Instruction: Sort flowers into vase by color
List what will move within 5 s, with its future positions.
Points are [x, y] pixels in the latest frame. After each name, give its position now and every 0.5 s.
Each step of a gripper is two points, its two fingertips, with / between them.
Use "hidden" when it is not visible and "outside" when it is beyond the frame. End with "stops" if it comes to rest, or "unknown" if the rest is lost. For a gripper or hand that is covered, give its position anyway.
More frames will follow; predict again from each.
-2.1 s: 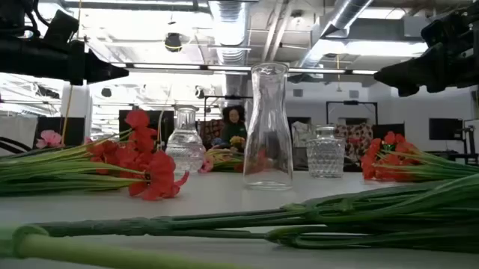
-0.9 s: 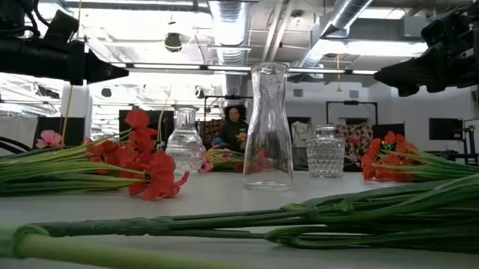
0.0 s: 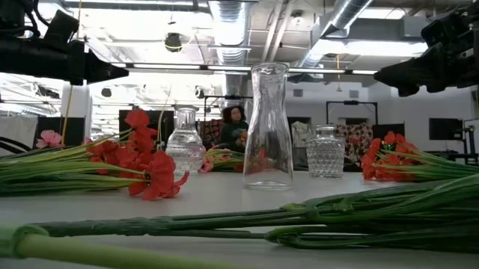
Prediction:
red flower bunch: [101, 169] [101, 169] [101, 169] [101, 169] [101, 169] [101, 169] [101, 169] [100, 169] [102, 166] [115, 142] [158, 50]
robot's left gripper: [129, 75]/[129, 75] [129, 73]/[129, 73] [131, 64]/[129, 53] [147, 41]/[137, 19] [155, 38]/[142, 15] [86, 90]/[63, 52] [2, 166]/outside [3, 197]/outside [28, 194]/[23, 194] [59, 170]/[58, 170] [183, 35]/[183, 35]
robot's right gripper: [381, 76]/[375, 80] [381, 76]/[375, 80] [381, 76]/[375, 80] [380, 68]/[374, 73] [380, 65]/[374, 72] [380, 64]/[374, 71] [380, 64]/[374, 71] [380, 64]/[374, 71] [380, 64]/[374, 71] [380, 45]/[374, 53] [384, 25]/[377, 34]

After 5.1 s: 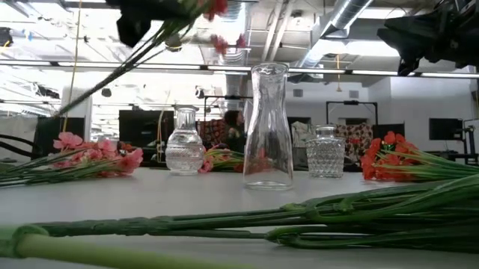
red flower bunch: [166, 31] [202, 11] [198, 13] [197, 22] [197, 50] [191, 66] stops
robot's left gripper: [190, 18]/[190, 18] outside [203, 1]/[203, 1] [201, 26]/[203, 26] [196, 30]/[203, 27] [163, 32]/[168, 25] [157, 61]/[160, 52] [172, 84]/[177, 78] [177, 89]/[181, 83] stops
robot's right gripper: [384, 25]/[377, 34] [384, 25]/[377, 34] [384, 26]/[377, 35] [384, 26]/[377, 35] [384, 25]/[377, 34] [371, 36]/[368, 44] [332, 44]/[334, 48] [291, 72]/[293, 75] [252, 100]/[254, 102] [233, 129]/[236, 130] [237, 148]/[239, 148]

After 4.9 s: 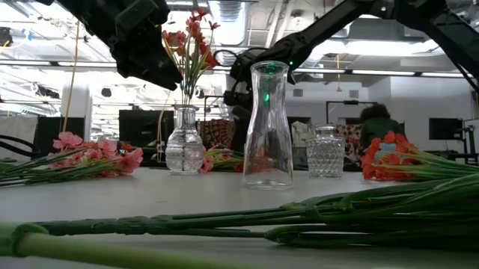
pink flower bunch: [236, 160] [236, 161] [236, 161] [236, 161] [249, 128] [266, 86] [293, 53] [325, 33] [316, 10] [311, 16] [306, 22]
robot's right gripper: [235, 145]/[237, 145] [239, 152]/[242, 152] [241, 159]/[243, 158] [245, 159]/[245, 159] [247, 136]/[247, 136] [263, 82]/[263, 82] [301, 29]/[301, 29] [334, 12]/[334, 12] outside outside [317, 5]/[317, 5]

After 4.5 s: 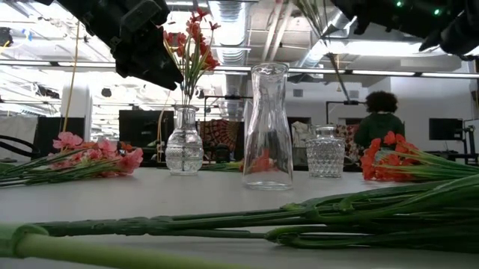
pink flower bunch: [311, 16] [306, 22] [301, 27] [298, 29] [298, 26] [298, 24] [301, 20] [302, 19] [305, 21] [305, 22] [306, 27]
robot's left gripper: [176, 88]/[182, 83] [176, 88]/[182, 83] [176, 88]/[182, 83] [176, 88]/[182, 83] [176, 88]/[182, 83] [217, 55]/[225, 44] [270, 48]/[284, 39] [296, 35]/[314, 29] [305, 27]/[317, 22] [314, 29]/[314, 29] [316, 39]/[316, 39]
robot's right gripper: outside [317, 5]/[317, 5] [315, 12]/[315, 12] [310, 18]/[310, 18] [313, 14]/[313, 14] [314, 12]/[314, 12] [314, 4]/[314, 4] outside outside outside [314, 10]/[313, 19]

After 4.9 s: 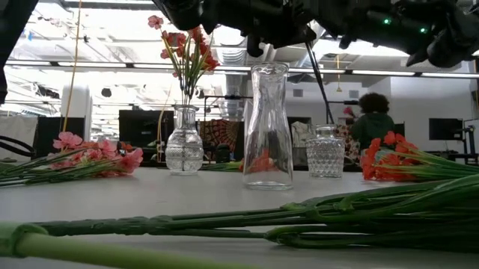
pink flower bunch: [305, 27] [307, 29] [309, 31] [312, 38] [315, 48] [303, 55] [291, 62] [285, 64] stops
robot's left gripper: [314, 36]/[314, 36] [320, 30]/[320, 30] [317, 42]/[317, 42] [312, 50]/[313, 49] [308, 52]/[317, 48] [298, 35]/[307, 30] [263, 14]/[270, 8] outside [152, 3]/[159, 2] [148, 70]/[152, 71] [140, 105]/[145, 106]
robot's right gripper: [313, 4]/[312, 13] [317, 27]/[317, 35] [318, 28]/[317, 36] [318, 28]/[317, 35] [318, 28]/[317, 35] [316, 44]/[317, 50] [316, 54]/[318, 60] [316, 57]/[318, 62] stops

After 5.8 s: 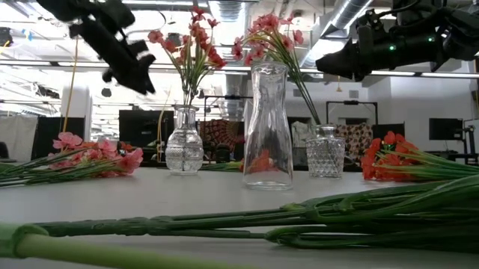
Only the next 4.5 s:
red flower bunch: [231, 164] [231, 164] [231, 164] [231, 164] [231, 164] [231, 164] [229, 163] [217, 147] [203, 127] [180, 85]
thick light green stem: [75, 251] [75, 251] [95, 247] [110, 244] stops
robot's left gripper: [148, 94]/[154, 93] [184, 130]/[189, 128] [209, 152]/[215, 150] [203, 166]/[207, 166] [198, 169]/[201, 170] [197, 171]/[197, 171] [196, 170]/[196, 170] [190, 156]/[190, 156] [180, 127]/[180, 127] [157, 93]/[157, 93]

